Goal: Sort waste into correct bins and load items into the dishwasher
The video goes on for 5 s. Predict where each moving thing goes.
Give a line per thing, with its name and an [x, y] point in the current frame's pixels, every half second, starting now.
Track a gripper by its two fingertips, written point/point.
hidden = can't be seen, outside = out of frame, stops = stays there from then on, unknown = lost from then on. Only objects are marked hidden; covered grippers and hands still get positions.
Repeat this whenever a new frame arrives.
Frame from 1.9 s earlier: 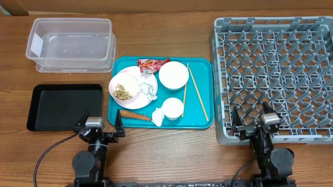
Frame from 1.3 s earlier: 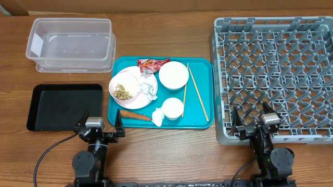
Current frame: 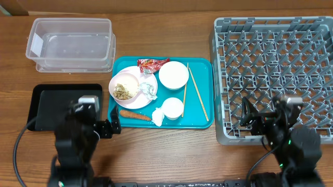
red snack wrapper: [152, 65] [152, 65] [152, 65] [152, 65] [152, 65] [153, 64] [154, 62] [154, 62] [155, 63] [156, 62] [143, 51]
robot's left gripper: [88, 106]/[117, 106] [90, 95]/[119, 93] [104, 55]/[129, 54] [128, 53]/[150, 55] [137, 63]/[148, 63] [142, 66]/[142, 66] [135, 64]/[146, 64] [134, 58]/[146, 58] [141, 62]/[149, 62] [145, 62]/[145, 62] [135, 46]/[135, 46]
robot's right gripper: [243, 100]/[273, 98] [238, 93]/[267, 95] stops

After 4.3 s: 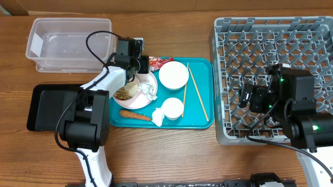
red snack wrapper: [157, 63] [156, 61] [121, 40] [90, 42] [96, 52] [96, 53] [96, 53] [96, 53] hidden hidden hidden
crumpled white napkin: [148, 90] [148, 90] [148, 90] [148, 90] [148, 90] hidden hidden hidden hidden hidden [84, 55]
robot's left gripper: [145, 62]/[145, 62] [143, 58]/[143, 58] [106, 34]/[106, 34] [73, 42]/[80, 40] [100, 59]/[116, 56] [138, 93]/[156, 91] [150, 98]/[154, 97] [145, 82]/[145, 82] [94, 41]/[94, 41] [91, 50]/[102, 45] [146, 86]/[160, 85]

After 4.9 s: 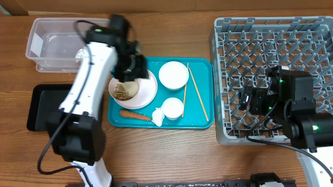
white cup: [173, 108] [173, 108] [172, 108] [175, 84] [187, 58] [188, 57] [200, 64] [200, 64] [201, 63] [234, 59] [290, 78]
robot's left gripper: [139, 82]/[152, 80] [156, 91]/[170, 94] [161, 105]/[164, 106] [165, 82]/[165, 82] [178, 61]/[178, 61] [180, 61]/[180, 61] [191, 67]/[191, 67] [190, 67]/[190, 67] [188, 70]/[192, 65] [149, 78]/[163, 74] [122, 72]/[140, 70]
robot's right gripper: [240, 94]/[269, 97] [240, 94]/[269, 97] [240, 94]/[269, 97] [261, 81]/[292, 92] [205, 80]/[221, 69] [200, 87]/[208, 64] [200, 79]/[207, 55] [201, 76]/[205, 59] [201, 78]/[206, 62] [227, 73]/[242, 71] [308, 76]/[324, 86]

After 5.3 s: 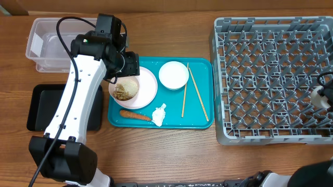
white cup: [321, 98] [315, 105] [310, 106] hidden [312, 105] stops
white bowl: [173, 75] [173, 75] [173, 75] [173, 75] [173, 75] [173, 75] [175, 76] [179, 64] [184, 52] hidden hidden
robot's left gripper: [121, 73]/[139, 70] [120, 73]/[139, 70] [120, 73]/[140, 70] [120, 71]/[140, 68] [100, 76]/[120, 69] [98, 76]/[119, 69] stops
robot's right gripper: [322, 93]/outside [315, 96]/[332, 114] [300, 83]/[315, 100] [222, 60]/[240, 60] [185, 73]/[201, 70] [188, 78]/[195, 78] [189, 80]/[193, 80] [190, 79]/[190, 79] [203, 53]/[203, 53] [315, 35]/[315, 35] outside

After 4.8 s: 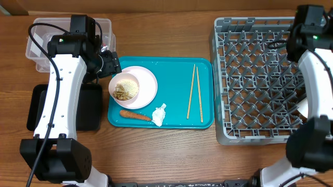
white bowl: hidden hidden hidden hidden hidden [331, 69] [325, 65] [307, 63] [294, 64] stops
robot's right gripper: outside outside outside outside outside outside [326, 68]/[329, 68] [304, 62]/[310, 62] [287, 62]/[295, 63] [228, 55]/[248, 56] [183, 87]/[200, 84]

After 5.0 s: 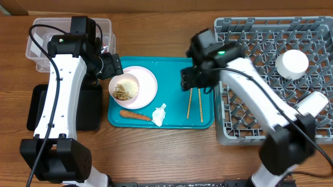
wooden chopstick: [191, 91] [191, 91] [191, 91] [191, 94] [204, 86] [226, 81] [229, 90] stops
wooden chopstick: [199, 95] [199, 95] [199, 95] [199, 95] [199, 95] [199, 95] [199, 95] [199, 95] [199, 95] [201, 97] [209, 74]
robot's right gripper: [183, 87]/[200, 84] [182, 99]/[196, 97] [185, 101]/[193, 100] [190, 102]/[190, 102] [195, 94]/[196, 94] [231, 93]/[232, 93] [225, 90]/[235, 89] [199, 78]/[211, 75] [197, 97]/[208, 95] [201, 99]/[203, 99] [201, 78]/[201, 78]

